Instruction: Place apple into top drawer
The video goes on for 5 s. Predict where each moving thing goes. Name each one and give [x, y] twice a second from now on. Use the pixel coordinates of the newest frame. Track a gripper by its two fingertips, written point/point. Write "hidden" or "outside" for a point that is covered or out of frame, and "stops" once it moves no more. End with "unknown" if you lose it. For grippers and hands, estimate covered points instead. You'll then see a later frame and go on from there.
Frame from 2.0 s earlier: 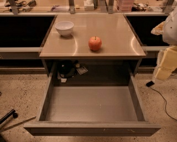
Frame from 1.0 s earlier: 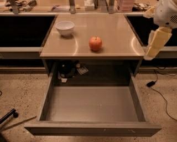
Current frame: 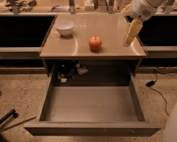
robot gripper with yellow fingers: [126, 46]/[121, 12] [120, 46]/[116, 15] [114, 46]/[109, 18] [108, 47]/[103, 20] [102, 49]/[97, 24] [99, 51]/[93, 26] [98, 51]/[92, 26] [98, 52]/[93, 28] [99, 53]/[95, 31] [98, 53]/[93, 31] [96, 52]/[91, 30]

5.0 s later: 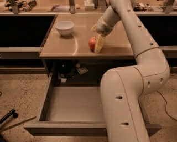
red apple: [95, 44] [95, 44] [95, 42] [95, 41] [96, 39] [100, 33] [103, 35] [101, 45] [101, 48] [102, 60] [99, 71]
robot gripper with yellow fingers: [96, 52]/[91, 30] [95, 52]/[90, 32] [94, 50]/[90, 32] [94, 48]/[91, 32] [94, 46]/[92, 32] [97, 43]/[95, 27] [100, 45]/[98, 26] [98, 55]/[95, 37] [98, 58]/[95, 40] [98, 69]/[96, 52] [96, 80]/[93, 65]

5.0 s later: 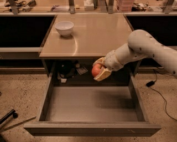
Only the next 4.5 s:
red apple: [99, 71] [100, 73] [100, 79] [100, 84] [99, 89] [99, 92] stops
robot gripper with yellow fingers: [96, 80]/[93, 65] [96, 82]/[94, 67] [97, 87]/[94, 73] [96, 92]/[94, 78] [96, 97]/[95, 83] [96, 100]/[95, 87] [96, 100]/[95, 87] [97, 101]/[95, 85] [99, 104]/[97, 81] [100, 106]/[98, 78]

